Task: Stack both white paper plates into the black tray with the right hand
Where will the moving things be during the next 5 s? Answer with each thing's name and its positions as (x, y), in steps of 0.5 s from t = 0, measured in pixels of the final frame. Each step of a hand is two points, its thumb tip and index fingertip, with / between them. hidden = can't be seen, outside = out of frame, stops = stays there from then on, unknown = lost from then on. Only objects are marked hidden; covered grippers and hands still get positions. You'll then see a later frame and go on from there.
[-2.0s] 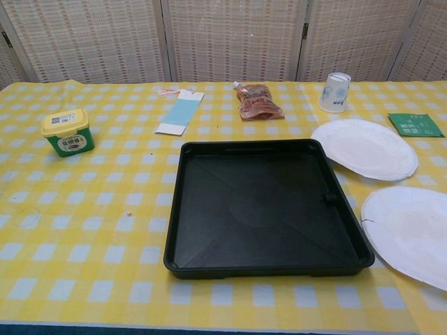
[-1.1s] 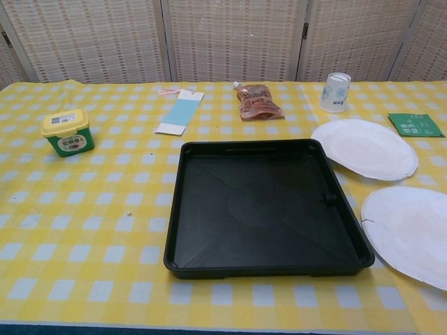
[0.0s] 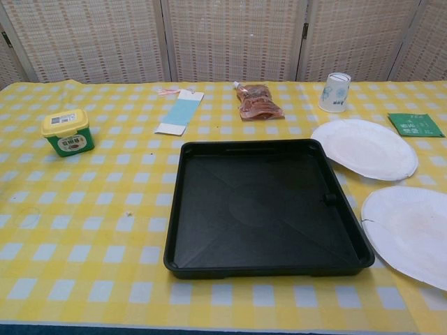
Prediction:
white paper plate with torn rim: (428, 238) (428, 238) (428, 238) (427, 237) (424, 236) (421, 223) (429, 195) (370, 154) (292, 178) (277, 186) (264, 191)
right robot hand: outside outside outside outside outside outside outside (446, 183)/(446, 176) (354, 191)/(352, 186) (334, 199)/(330, 193) (323, 200)/(284, 164)

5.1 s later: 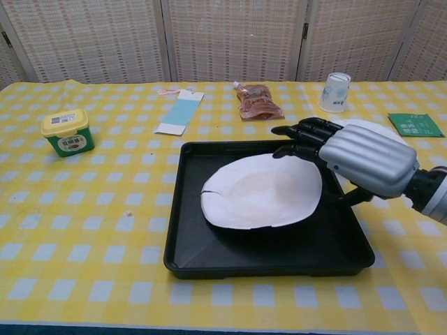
white paper plate with torn rim: (261, 191) (263, 200) stops
white paper plate: (364, 149) (364, 149) (364, 149) (364, 149) (364, 149) (363, 148) (360, 145) (362, 146) (376, 125) (350, 124) (296, 143)
right robot hand: (321, 200)/(273, 156) (333, 202)/(276, 144) (405, 190)/(368, 144) (417, 190)/(400, 161) (392, 186)/(383, 164) (382, 182)/(376, 166) (379, 177)/(376, 169) (378, 172)/(381, 169) (399, 140)/(403, 136) (382, 136)/(387, 131) (335, 161)/(340, 156)

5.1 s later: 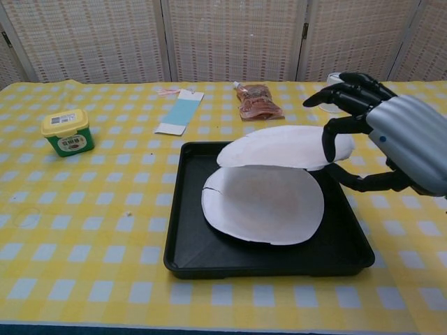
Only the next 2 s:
white paper plate: (285, 147) (257, 167) (252, 175) (250, 184) (249, 188)
right robot hand: (325, 166)/(330, 161) (294, 185)/(297, 180) (288, 196)/(289, 192) (300, 207)/(274, 178) (360, 186)/(322, 125)

